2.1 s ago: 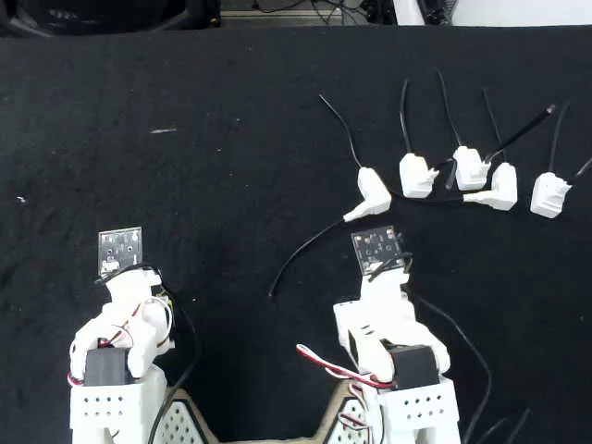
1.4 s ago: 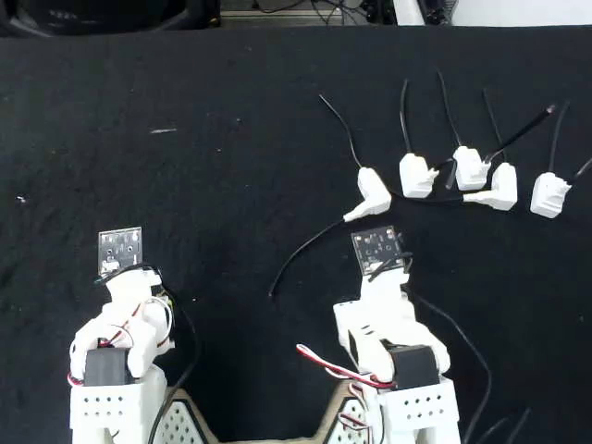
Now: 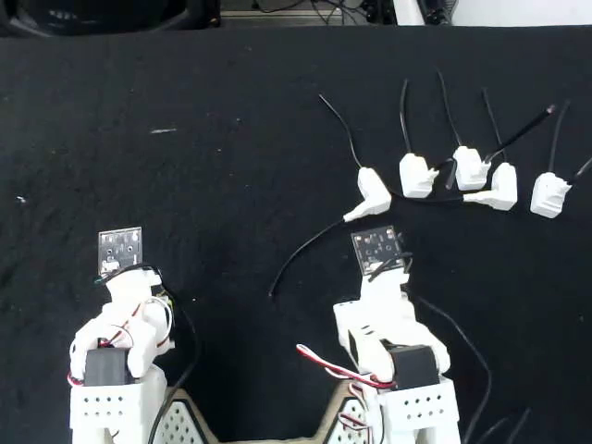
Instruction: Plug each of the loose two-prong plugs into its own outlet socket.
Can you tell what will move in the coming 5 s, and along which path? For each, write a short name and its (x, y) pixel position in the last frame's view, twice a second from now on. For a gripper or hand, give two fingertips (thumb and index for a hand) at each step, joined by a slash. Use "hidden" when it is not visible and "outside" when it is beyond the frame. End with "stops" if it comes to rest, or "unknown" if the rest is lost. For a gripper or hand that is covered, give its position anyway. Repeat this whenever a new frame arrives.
white outlet socket with black cord: (373, 187) (373, 187) (373, 187) (373, 187) (373, 187) (369, 190) (348, 198) (325, 205) (322, 211) stops
white outlet socket with black cord: (414, 174) (414, 174) (414, 174) (414, 174) (414, 174) (414, 174) (414, 174) (403, 168) (360, 160) (253, 185) (247, 197)
white outlet socket with black cord: (468, 166) (468, 166) (468, 166) (468, 166) (468, 166) (468, 166) (468, 166) (468, 166) (468, 166) (468, 166) (404, 147)
white two-prong plug with black cord: (356, 214) (356, 214) (356, 214) (356, 214) (356, 214) (356, 214) hidden (250, 180) hidden (240, 176) (242, 176)
white two-prong plug with black cord: (429, 175) (429, 175) (429, 175) (429, 175) (429, 175) (429, 175) (429, 175) (420, 173) (396, 176) (366, 209) (366, 210)
white two-prong plug with black cord: (482, 168) (482, 168) (482, 168) (482, 168) (482, 168) (482, 168) (482, 168) (482, 168) (482, 168) (482, 168) (423, 158)
hand on the left: outside outside outside outside (215, 266)/(216, 257) (349, 209)/(343, 189) (327, 208)/(320, 186) (302, 171)/(301, 161) (379, 152)/(353, 159) (287, 173)/(250, 157) (376, 128)/(353, 146)
hand on the right: outside outside outside outside (474, 271)/(475, 242) (397, 231)/(390, 192) (375, 213)/(345, 170) (382, 195)/(357, 153) (402, 178)/(393, 144) (398, 187)/(385, 155) (412, 169)/(405, 142)

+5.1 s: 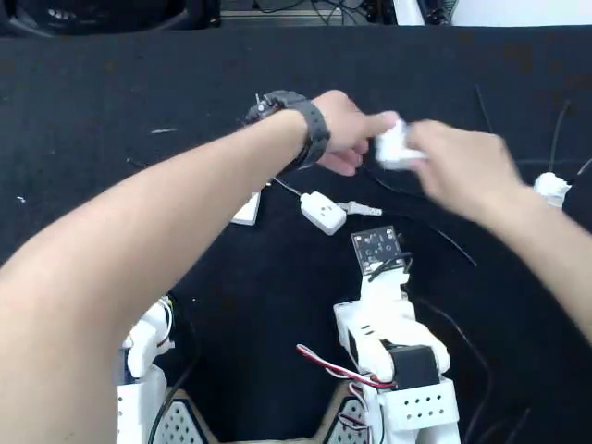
white outlet socket with black cord: (391, 143) (248, 148) hidden (204, 142) hidden (204, 142) hidden (204, 142) stops
white outlet socket with black cord: hidden (499, 181) hidden (318, 163) (228, 187) hidden (204, 191) stops
white outlet socket with black cord: (547, 193) (547, 193) (547, 193) (547, 193) (506, 178) (363, 154) (236, 157) (227, 166) stops
white two-prong plug with black cord: (412, 156) (376, 162) (339, 169) hidden (317, 136) stops
white two-prong plug with black cord: hidden (475, 193) hidden (367, 143) (332, 180) (320, 179) stops
white two-prong plug with black cord: (560, 191) (560, 191) (560, 191) (560, 191) (523, 179) (426, 164) (327, 173) (274, 183) stops
hand on the left: (394, 118)/(374, 143) (270, 144)/(252, 141) (330, 114)/(305, 125) (337, 136)/(318, 151) (306, 135)/(284, 153) (325, 133)/(305, 150) (224, 136)/(202, 133) (146, 113)/(142, 94) outside outside outside
hand on the right: (414, 166)/(409, 139) (373, 168)/(369, 151) (451, 198)/(444, 171) (392, 137)/(387, 115) (444, 168)/(430, 136) (429, 171)/(421, 147) (408, 181)/(400, 151) (481, 192)/(476, 143) outside outside outside

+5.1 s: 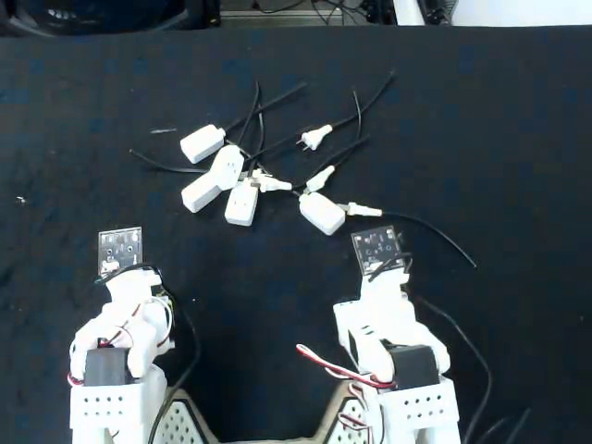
white outlet socket with black cord: (322, 211) (322, 211) (309, 207) (256, 192) hidden (228, 188) stops
white outlet socket with black cord: (242, 200) hidden hidden (214, 216) hidden (188, 231) hidden (186, 234) stops
white outlet socket with black cord: (204, 142) (204, 142) (198, 140) (174, 134) (158, 131) (148, 129) (148, 129) hidden hidden (142, 131) (142, 131)
white outlet socket with black cord: (204, 191) (204, 191) (204, 191) hidden (166, 200) hidden hidden (161, 203) stops
white outlet socket with black cord: (227, 166) (227, 166) (218, 164) (182, 157) (160, 160) (142, 163) (142, 163) hidden hidden (142, 163) (142, 163)
white two-prong plug with black cord: (242, 176) (242, 176) (236, 175) (208, 172) (195, 173) (182, 176) stops
white two-prong plug with black cord: (365, 210) (365, 210) (357, 208) (318, 200) (304, 203) (242, 176) (236, 171) (229, 170) stops
white two-prong plug with black cord: (317, 136) (317, 136) (306, 128) (259, 97) (259, 97) (259, 97) (259, 97) (199, 139) stops
white two-prong plug with black cord: (320, 179) hidden hidden hidden (192, 194) hidden hidden (195, 203) stops
white two-prong plug with black cord: (274, 183) hidden hidden hidden (190, 169) hidden hidden (206, 194) stops
hand on the left: outside outside (310, 234)/(357, 184) (273, 209)/(294, 169) (276, 223)/(309, 196) (252, 190)/(274, 131) (255, 161)/(281, 93) (225, 141)/(247, 94) outside outside outside

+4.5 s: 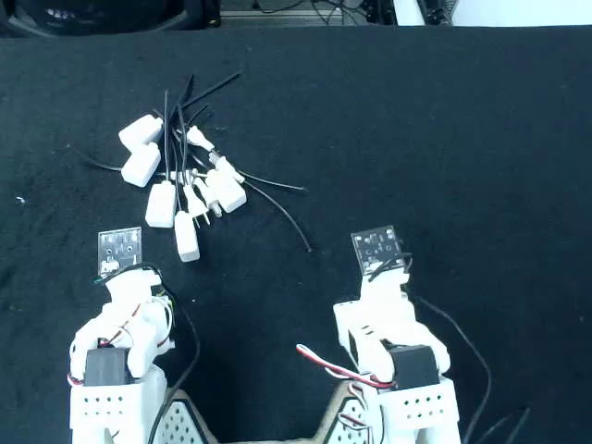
left gripper: (145, 283)/(153, 283) (145, 283)/(153, 283) (145, 283)/(153, 283) (145, 283)/(153, 283) (145, 283)/(153, 283) (145, 283)/(153, 283) (137, 277)/(144, 277) (94, 249)/(102, 247) (52, 221)/(60, 217) (87, 216)/(96, 213) (122, 211)/(131, 209)
right gripper: (366, 280)/(374, 278) (366, 280)/(374, 278) (366, 280)/(374, 278) (366, 280)/(374, 278) (366, 280)/(374, 278) (366, 280)/(374, 278) (364, 277)/(371, 275) (352, 258)/(360, 256) (339, 240)/(348, 237) (331, 209)/(340, 206) (323, 179)/(333, 175)

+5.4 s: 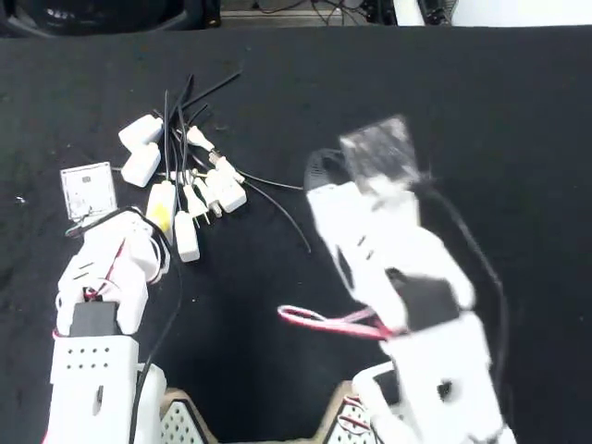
white outlet socket with black cord: (186, 234) (186, 234) (186, 234) (186, 234) (183, 234) (140, 212) hidden hidden hidden (34, 307) (34, 307)
left gripper: (150, 206)/(160, 205) (155, 219)/(179, 218) (160, 229)/(195, 228) (166, 230)/(200, 230) (168, 231)/(194, 231) (127, 217)/(149, 216) (66, 232)/(92, 225) (29, 249)/(58, 238) (76, 186)/(110, 177) (168, 148)/(201, 142) (213, 147)/(241, 145)
right gripper: (316, 154)/(327, 151) (297, 179)/(305, 175) (283, 197)/(290, 194) (292, 194)/(300, 191) (297, 195)/(304, 192) (297, 196)/(304, 193) (297, 196)/(304, 193) (297, 196)/(304, 193) (299, 196)/(306, 193) (306, 193)/(314, 191) (306, 193)/(314, 191)

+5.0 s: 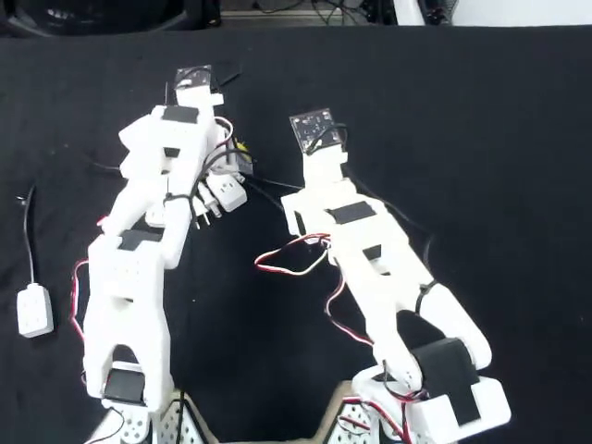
white outlet socket with black cord: (225, 189) (158, 215) (126, 227) (131, 229) (131, 229) (131, 229) (131, 229) (131, 229) (132, 233) (128, 243) (122, 254)
white outlet socket with black cord: (142, 131) (136, 132) (132, 131) (132, 131) (132, 131) (127, 133) (126, 134) (126, 134) hidden hidden (90, 149)
white outlet socket with black cord: (161, 203) hidden hidden (96, 197) hidden hidden hidden hidden hidden hidden hidden
white outlet socket with black cord: (142, 163) hidden hidden (92, 159) hidden hidden hidden (57, 182) (57, 182) hidden hidden
white two-prong plug with black cord: (182, 176) hidden hidden hidden hidden hidden hidden hidden hidden hidden (71, 185)
white two-prong plug with black cord: (195, 203) (130, 231) hidden (84, 227) hidden (102, 203) hidden (101, 205) (99, 207) (95, 208) (90, 209)
white two-prong plug with black cord: (206, 194) (141, 234) hidden (95, 244) hidden (97, 246) hidden hidden hidden hidden (93, 248)
left gripper: (213, 147)/(241, 145) (130, 172)/(157, 168) (78, 175)/(105, 169) (80, 135)/(108, 128) (140, 103)/(170, 99) (112, 133)/(139, 130) (80, 125)/(108, 120) (115, 105)/(143, 101) (128, 125)/(155, 124) (89, 144)/(115, 140) (42, 162)/(66, 153)
hand on the left: outside outside outside outside (68, 414)/(65, 377) outside outside (65, 393)/(68, 364) (15, 432)/(24, 401) outside outside

